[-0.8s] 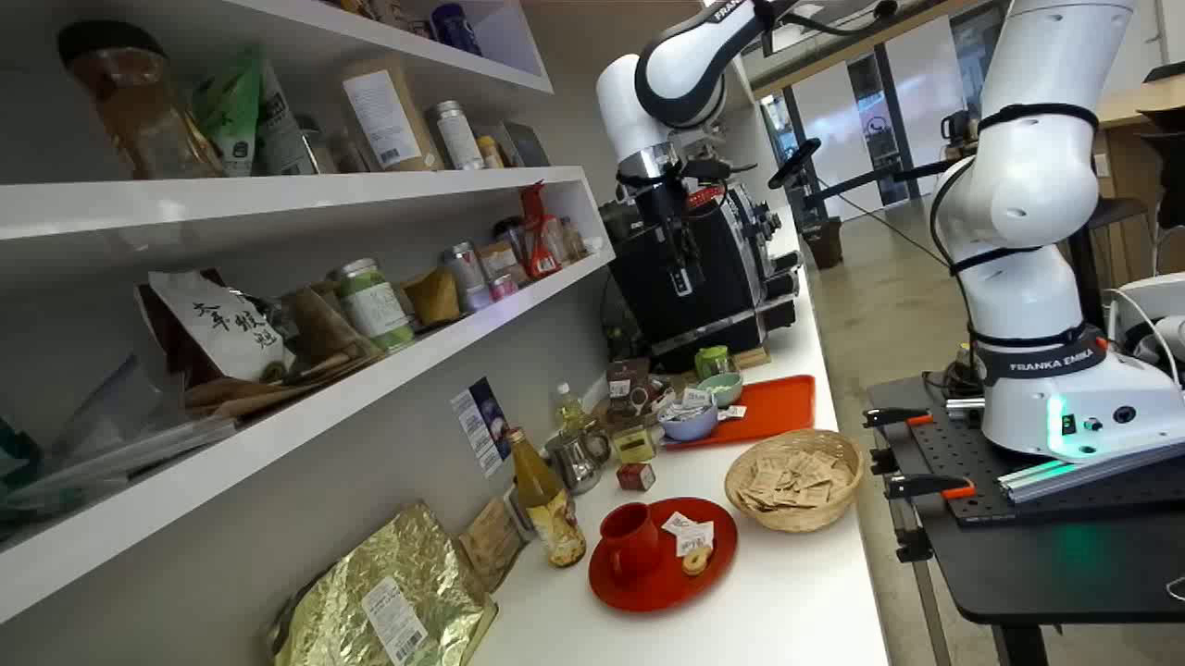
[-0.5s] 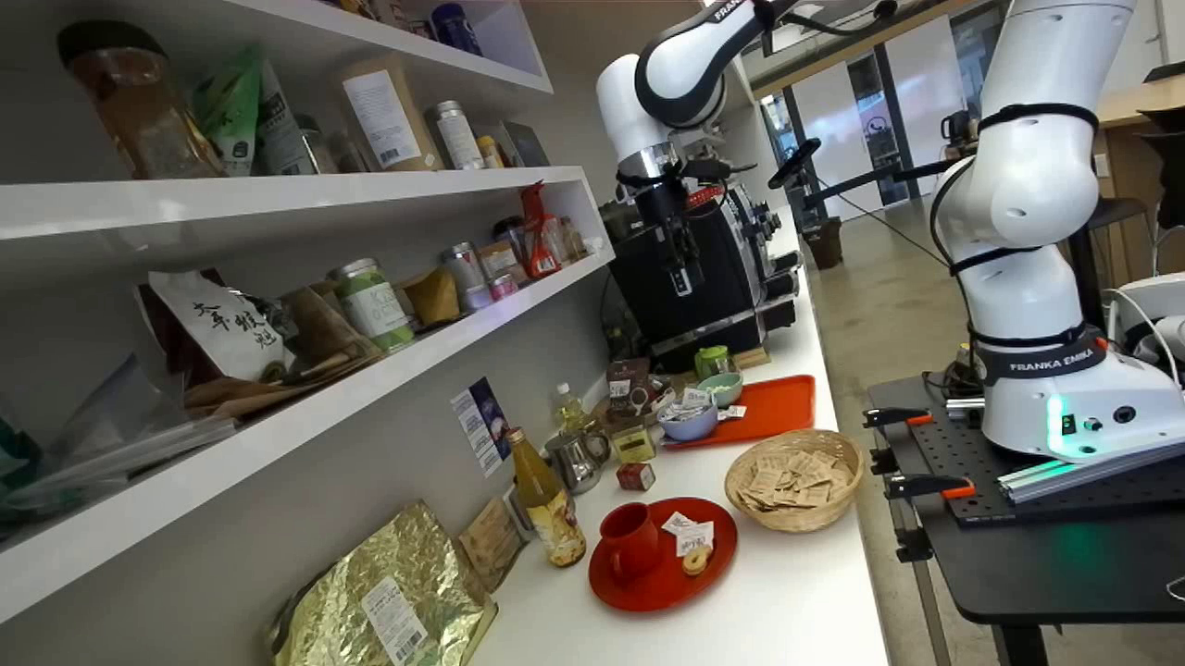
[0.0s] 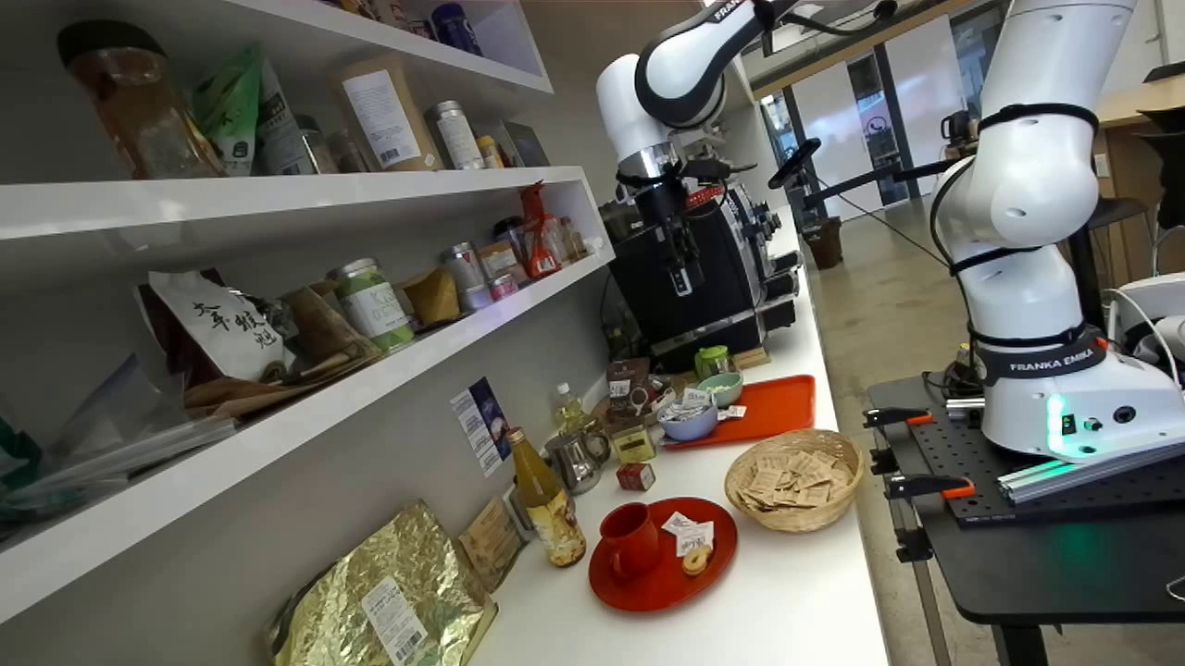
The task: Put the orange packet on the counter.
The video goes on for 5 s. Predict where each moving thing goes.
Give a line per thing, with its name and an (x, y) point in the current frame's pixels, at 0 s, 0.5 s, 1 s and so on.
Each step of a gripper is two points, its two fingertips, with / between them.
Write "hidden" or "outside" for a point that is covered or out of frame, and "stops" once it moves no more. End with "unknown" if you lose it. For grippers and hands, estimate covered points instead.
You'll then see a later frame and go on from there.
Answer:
orange Tim Hortons packet: (539, 233) (539, 233) (539, 233) (539, 233) (539, 233) (539, 233) (539, 233) (539, 233) (537, 233) (544, 231) (563, 226)
gripper: (696, 285)/(685, 295) (696, 285)/(685, 295) (696, 283)/(684, 294) (676, 249)/(661, 272) (629, 199)/(610, 223) (608, 182)/(586, 203) (578, 207)/(556, 221) (547, 219)/(527, 232) (537, 230)/(525, 238) (532, 234)/(532, 234) (555, 224)/(555, 224)

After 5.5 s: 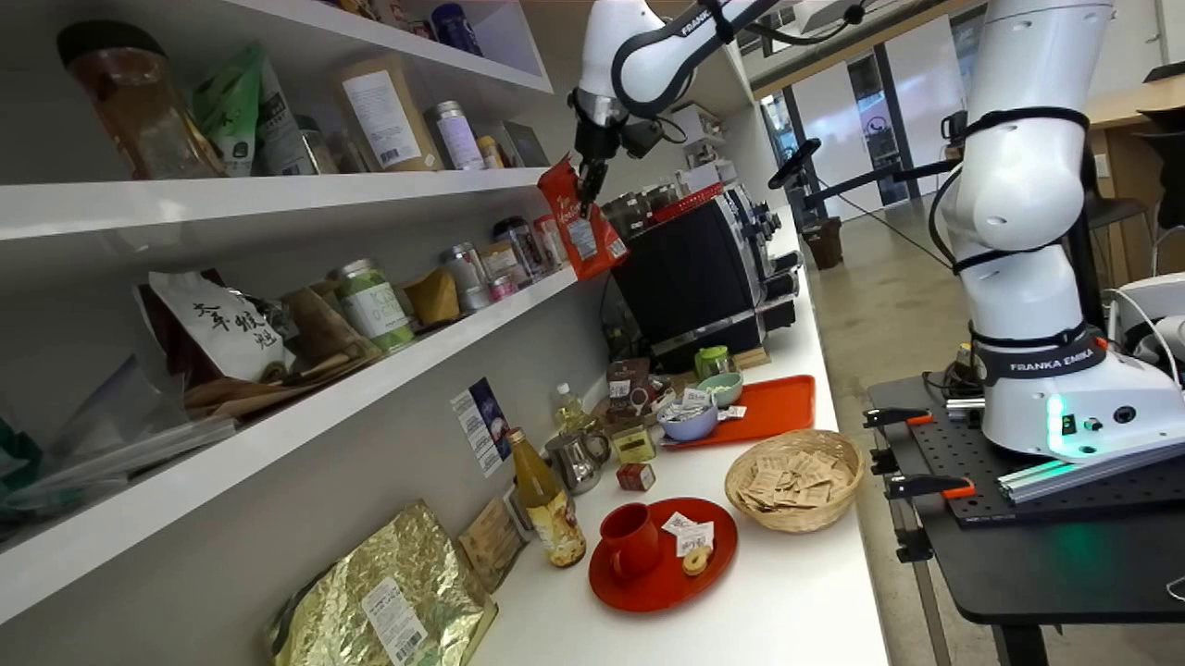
orange Tim Hortons packet: (581, 222) (579, 273) (586, 360) (596, 445) (594, 509) (593, 574) (587, 612) (576, 630) (610, 603) (631, 586) (629, 586)
gripper: (584, 219)/(583, 219) (583, 265)/(583, 266) (589, 353)/(589, 353) (627, 443)/(628, 443) (648, 505)/(649, 505) (617, 571)/(618, 571) (596, 596)/(597, 596) (584, 629)/(586, 629) (567, 586)/(598, 585) (560, 454)/(611, 444) (589, 342)/(636, 329)

